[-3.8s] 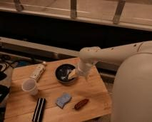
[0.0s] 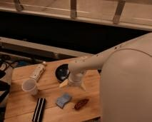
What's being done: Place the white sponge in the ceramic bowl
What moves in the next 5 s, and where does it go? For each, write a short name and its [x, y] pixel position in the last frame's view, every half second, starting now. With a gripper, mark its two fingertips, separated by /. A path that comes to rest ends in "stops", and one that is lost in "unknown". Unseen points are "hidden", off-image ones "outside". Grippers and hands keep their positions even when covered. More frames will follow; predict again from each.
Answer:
pale blue-gray sponge: [64, 100] [64, 100] [64, 100] [63, 100] [63, 99] [62, 99] [61, 98] [61, 98] [60, 97] [60, 96] [59, 96]
robot's right gripper: [62, 89]/[83, 90] [61, 90]/[82, 91] [61, 91]/[82, 91] [58, 91]/[78, 91] [56, 94]/[75, 93] [54, 99]/[74, 98] [58, 100]/[70, 99] [63, 100]/[66, 99] [64, 99]/[65, 99] [64, 97]/[65, 97] [64, 94]/[65, 94]

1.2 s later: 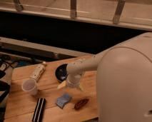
pale blue-gray sponge: [64, 100] [63, 100] [62, 99] [62, 99] [61, 98] [61, 97] [60, 97] [59, 96] [59, 95] [58, 95] [57, 94]
robot's right gripper: [60, 91]/[81, 91] [57, 92]/[77, 91] [55, 96]/[74, 95] [55, 100]/[73, 99] [60, 100]/[69, 100] [64, 99]/[65, 99] [64, 98]/[65, 98] [64, 96]/[65, 96] [64, 93]/[65, 93] [62, 91]/[63, 91] [61, 90]/[63, 90]

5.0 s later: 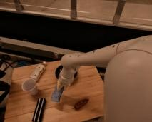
pale blue-gray sponge: [57, 94] [57, 92] [57, 90] [57, 88] [57, 86] [57, 83] [57, 81] [57, 79] [57, 77] [57, 75] [57, 73]
robot's right gripper: [61, 90]/[63, 90] [60, 87]/[61, 87] [58, 86]/[59, 85] [56, 87]/[58, 87] [55, 87]/[56, 87] [55, 88]/[56, 88] [59, 77]/[60, 77] [63, 70]/[64, 70] [60, 72]/[62, 72] [60, 71]/[61, 71] [61, 70]/[62, 71]

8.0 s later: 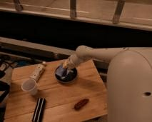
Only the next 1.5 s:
robot's right gripper: [65, 68]/[66, 68] [63, 66]/[69, 68] [62, 66]/[70, 68] [64, 68]/[66, 68]

